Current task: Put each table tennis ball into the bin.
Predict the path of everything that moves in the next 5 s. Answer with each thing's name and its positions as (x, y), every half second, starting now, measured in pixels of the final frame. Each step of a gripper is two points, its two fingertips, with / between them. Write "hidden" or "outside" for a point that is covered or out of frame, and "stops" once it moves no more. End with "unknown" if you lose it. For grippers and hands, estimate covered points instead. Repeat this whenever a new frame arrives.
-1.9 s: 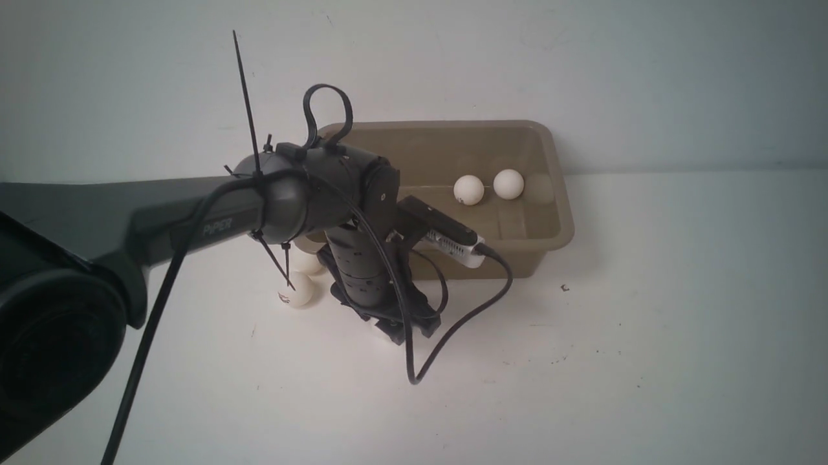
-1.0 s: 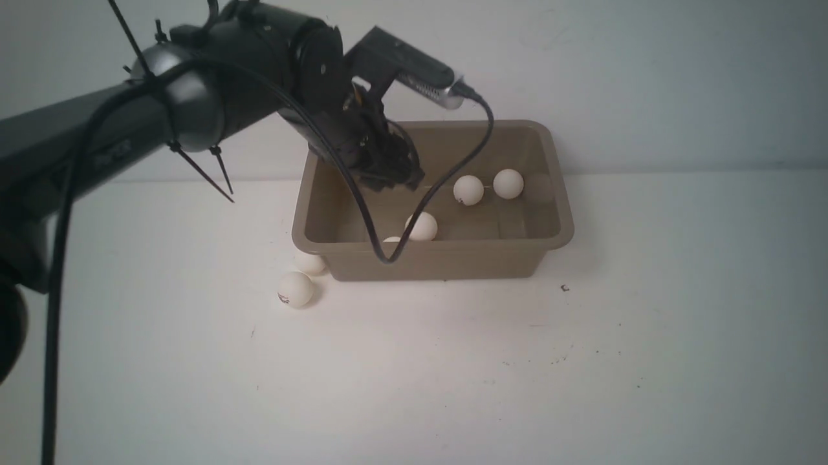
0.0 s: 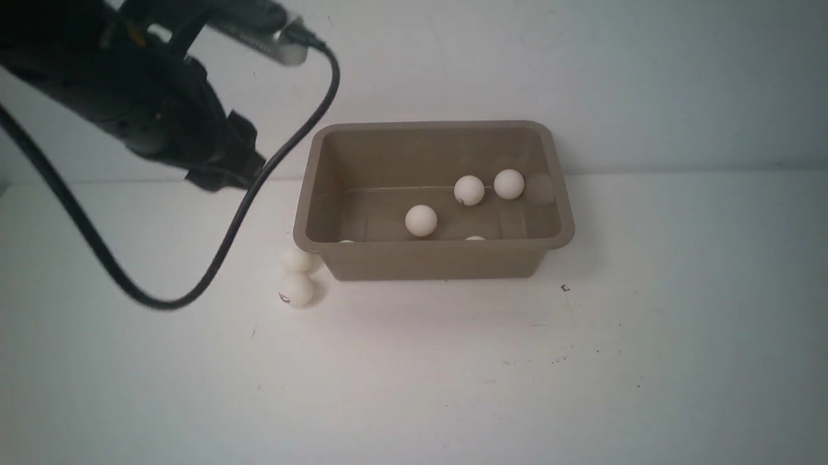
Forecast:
white table tennis ball: (475, 251) (425, 253) (398, 253) (392, 253) (389, 252) (395, 252) (396, 252) (421, 251) (461, 249) (480, 249) (461, 249)
white table tennis ball: (296, 289) (296, 289) (296, 289) hidden hidden hidden hidden (373, 198) (390, 187) (410, 190) (418, 190)
white table tennis ball: (420, 221) (410, 225) (406, 227) (406, 227) (406, 227) (406, 227) (406, 227) (439, 219) (489, 208) (511, 210) (506, 212)
white table tennis ball: (347, 254) hidden hidden hidden hidden hidden hidden hidden hidden (408, 252) (413, 252)
robot's left gripper: (211, 149)/(255, 172) (243, 263)/(281, 280) (268, 278)/(303, 293) (288, 273)/(322, 285) (293, 294)/(321, 304) (291, 193)/(323, 202) (343, 187)/(371, 196) (317, 102)/(354, 120) (152, 174)/(181, 194) (230, 219)/(243, 247) (257, 229)/(267, 258)

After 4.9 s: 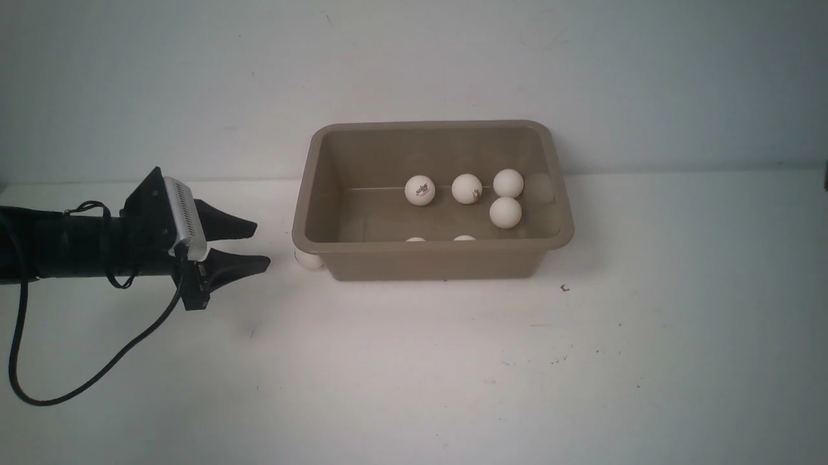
white table tennis ball: (464, 249) (446, 249) (428, 249) (424, 249) (430, 251) stops
white table tennis ball: (419, 190) (411, 191) (404, 191) (401, 191) (406, 192) stops
white table tennis ball: (310, 254) (310, 254) (310, 254) (312, 253) (316, 251) (292, 232) (286, 107) (405, 173) (403, 192) (401, 212) (414, 226)
white table tennis ball: (415, 252) (402, 252) (388, 252) (391, 251) (396, 253) stops
robot's left gripper: (256, 234)/(267, 262) (290, 217)/(300, 246) (293, 229)/(302, 256) (295, 230)/(305, 256) (320, 236)/(330, 261) (291, 229)/(304, 245) (282, 105)/(298, 125) (399, 166)/(419, 185) (406, 156)/(438, 173) (375, 68)/(375, 68) (236, 190)/(236, 190)
robot's right gripper: outside outside outside outside outside outside outside (807, 101)/(807, 101) outside outside outside

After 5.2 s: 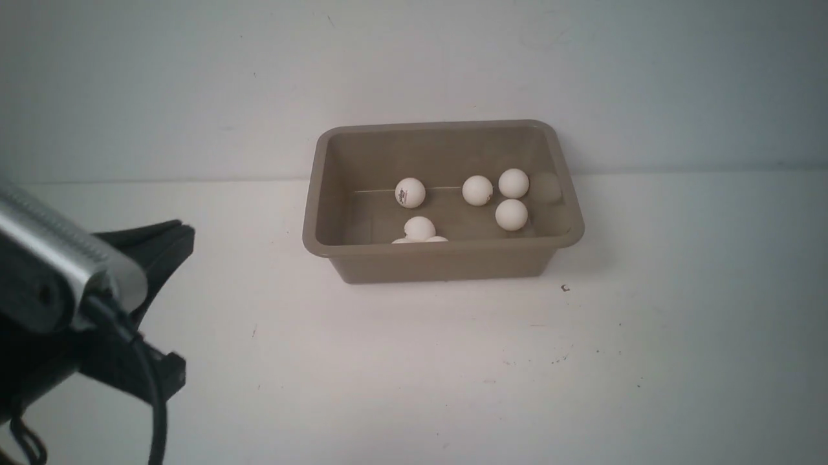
robot's left gripper: (185, 232)/(185, 232) (126, 258)/(126, 258) (85, 244)/(85, 244) outside outside outside outside outside stops

